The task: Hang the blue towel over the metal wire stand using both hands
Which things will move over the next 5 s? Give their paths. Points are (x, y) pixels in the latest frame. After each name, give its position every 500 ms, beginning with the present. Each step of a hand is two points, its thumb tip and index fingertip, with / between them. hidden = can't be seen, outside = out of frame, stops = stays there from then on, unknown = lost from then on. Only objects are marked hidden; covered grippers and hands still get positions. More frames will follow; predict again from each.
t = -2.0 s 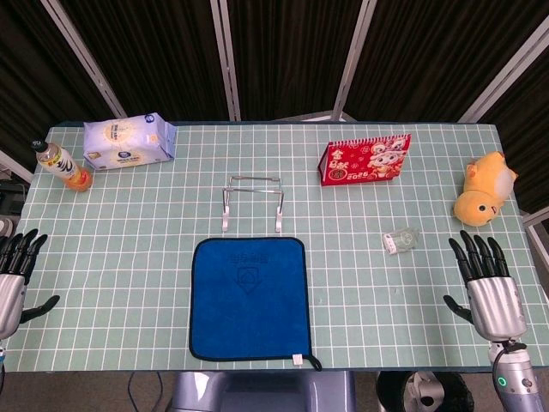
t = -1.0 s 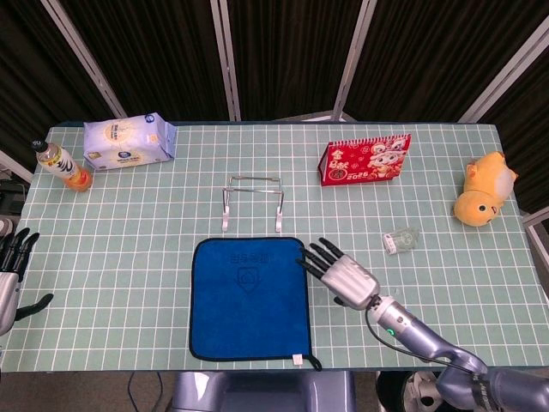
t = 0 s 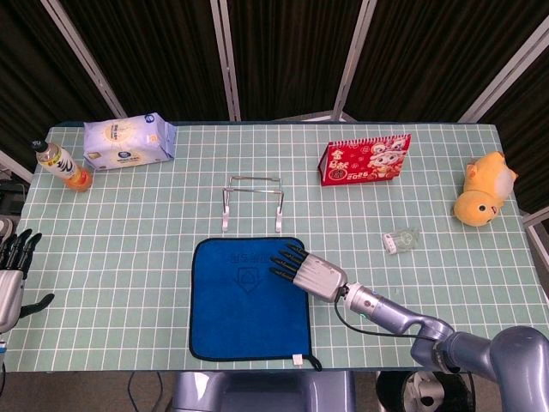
left robot hand: (53, 295)/(41, 233) (55, 296)/(43, 234) (53, 295)/(41, 234) (54, 294)/(41, 233) (55, 294)/(42, 233) (55, 295)/(43, 234) (78, 292)/(73, 242) (132, 285)/(148, 262) (174, 290)/(193, 272) (189, 293)/(207, 277) (202, 291)/(215, 282)
right robot hand: (303, 289)/(270, 270) (302, 292)/(269, 274) (293, 290)/(260, 275) (289, 288)/(255, 272) (284, 287)/(251, 273) (280, 286)/(267, 281) (282, 286)/(271, 280) (285, 287)/(274, 277) stops

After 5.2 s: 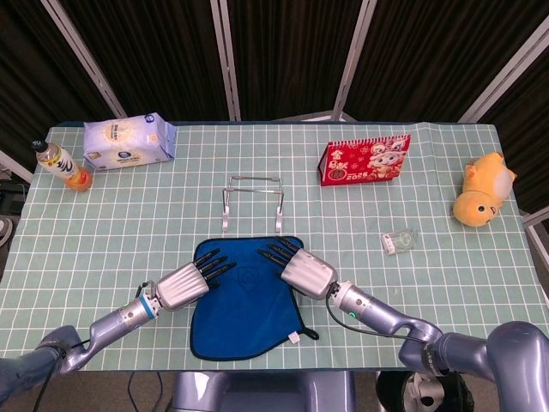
blue towel: (246, 296) (247, 295) (245, 281) (239, 242) (235, 198) (240, 188) (245, 195) (242, 201) (240, 206) stops
left robot hand: (207, 291)/(219, 284) (207, 287)/(218, 282) (196, 269)/(207, 261) (187, 226)/(197, 213) (184, 179)/(193, 163) (185, 171)/(194, 154) (189, 180)/(197, 165) (186, 187)/(194, 172) (185, 197)/(198, 164) (173, 203)/(189, 148) (143, 198)/(149, 142)
right robot hand: (287, 283)/(276, 274) (289, 282)/(279, 273) (293, 269)/(282, 257) (292, 230)/(284, 215) (292, 185)/(286, 167) (301, 174)/(297, 158) (304, 179)/(299, 163) (298, 185)/(293, 169) (298, 194)/(288, 163) (306, 206)/(288, 155) (322, 213)/(303, 162)

